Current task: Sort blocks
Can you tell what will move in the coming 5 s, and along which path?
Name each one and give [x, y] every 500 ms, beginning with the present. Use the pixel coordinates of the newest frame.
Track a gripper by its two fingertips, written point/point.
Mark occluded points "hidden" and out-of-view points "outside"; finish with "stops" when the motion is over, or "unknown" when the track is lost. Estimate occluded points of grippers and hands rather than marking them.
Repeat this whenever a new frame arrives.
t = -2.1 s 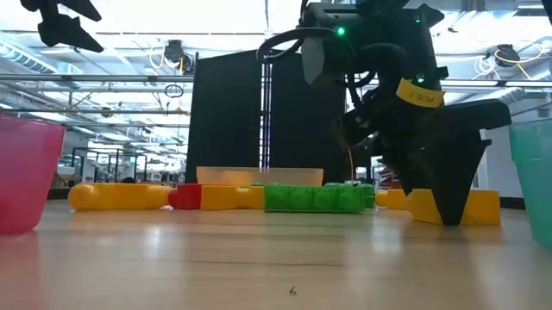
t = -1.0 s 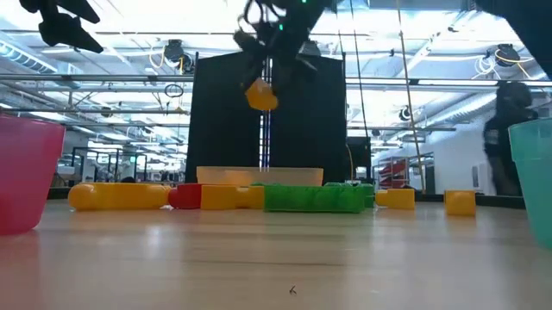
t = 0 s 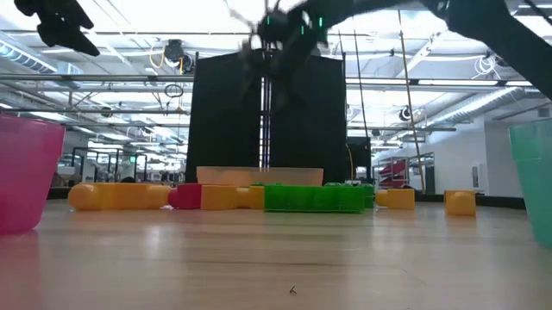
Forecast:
small yellow block: [460, 202] [460, 202] [460, 202] [460, 202] [452, 202] [434, 202] [354, 149] hidden hidden hidden hidden
robot's left gripper: [99, 55]/[93, 30] [92, 61]/[84, 40] stops
robot's right gripper: [236, 104]/[259, 121] [300, 59]/[324, 70] [404, 96]/[449, 101] [424, 162]/[478, 160] [419, 211]/[473, 208] [426, 223]/[451, 224] [356, 175]/[372, 179] [285, 128]/[294, 133] [262, 156]/[277, 161] [261, 94]/[277, 103] [268, 135]/[272, 138]

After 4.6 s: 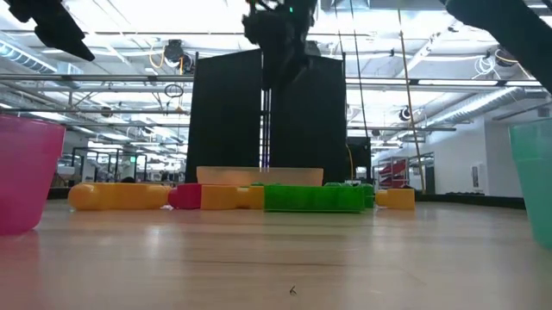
long green block: [314, 199] [314, 199] [314, 199] [314, 199] [315, 198] [306, 158] [415, 76] hidden hidden hidden hidden
robot's right gripper: [265, 91]/[275, 97] [277, 147]/[280, 149] [297, 153]/[295, 157] [291, 171]/[294, 171] [322, 220]/[322, 215] [312, 203]/[315, 202] [398, 75]/[404, 85] outside outside outside [393, 108]/[437, 110]

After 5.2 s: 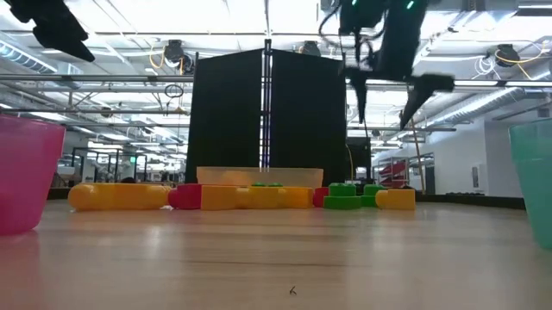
small green block: [373, 196] [365, 196] [358, 196] [369, 141] [498, 79] hidden hidden hidden hidden hidden hidden
robot's right gripper: [362, 123]/[400, 127] [355, 186]/[393, 185] [353, 209]/[370, 209] [359, 162]/[371, 164] [490, 81]/[511, 84] outside outside outside [395, 132]/[431, 131] [394, 148]/[411, 145] [388, 174]/[403, 174]

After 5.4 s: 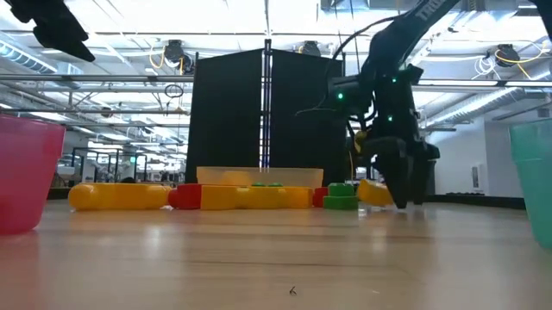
small yellow block: [377, 194] [383, 198] [385, 199] [372, 181] [297, 112] hidden hidden hidden hidden hidden hidden
small green block: [341, 196] [341, 196] [341, 196] [341, 196] [341, 196] [341, 196] [341, 196] [341, 196] [348, 196] [404, 156] [470, 105]
robot's right gripper: [401, 210]/[417, 204] [368, 193]/[386, 192] [372, 208]/[384, 204] [375, 201]/[379, 200] [281, 105]/[289, 108] [269, 161]/[282, 167] [277, 110]/[299, 119] [320, 157]/[342, 154] [330, 193]/[358, 189] [336, 208]/[364, 204] [342, 182]/[355, 182]

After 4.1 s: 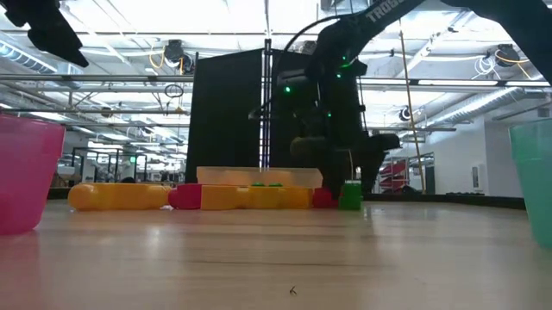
small green block: [350, 196] [417, 146] [484, 95] [550, 44] hidden hidden hidden hidden hidden hidden hidden
yellow block: [292, 197] [292, 197] [292, 197] [292, 197] [292, 197] [292, 197] [292, 197] [295, 197] [293, 183] [276, 148] [259, 114]
red block: [327, 196] [327, 196] [327, 196] [327, 196] [327, 196] [327, 196] [327, 196] [336, 196] [348, 195] stops
yellow block: [260, 197] [260, 197] [260, 197] [260, 197] [260, 197] [260, 197] [260, 197] [268, 198] [276, 198] [270, 198] [263, 198]
robot's right gripper: [336, 199]/[365, 194] [337, 207]/[359, 205] [347, 159]/[360, 160] outside outside [355, 93]/[401, 110] [301, 171]/[322, 174] [281, 192]/[293, 191] [299, 210]/[306, 206] [304, 205]/[312, 202] [259, 123]/[273, 126]

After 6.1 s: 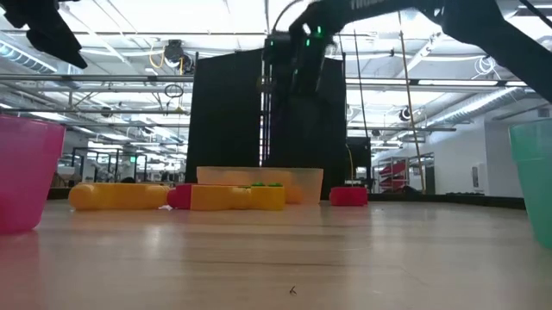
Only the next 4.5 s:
red block: [348, 195] [348, 195] [348, 195] [348, 195] [347, 193] [336, 193] [331, 179] [213, 87] [84, 9] [27, 52]
robot's left gripper: [86, 67]/[81, 51] [80, 72]/[74, 58] [75, 75]/[69, 62] [80, 71]/[75, 57] stops
robot's right gripper: [277, 135]/[302, 139] [319, 139]/[337, 133] [353, 130]/[361, 125] [344, 138]/[352, 140] [346, 189]/[348, 185] [344, 205]/[347, 200] [345, 198]/[349, 196] [252, 87]/[260, 95] [39, 0]/[60, 24] outside

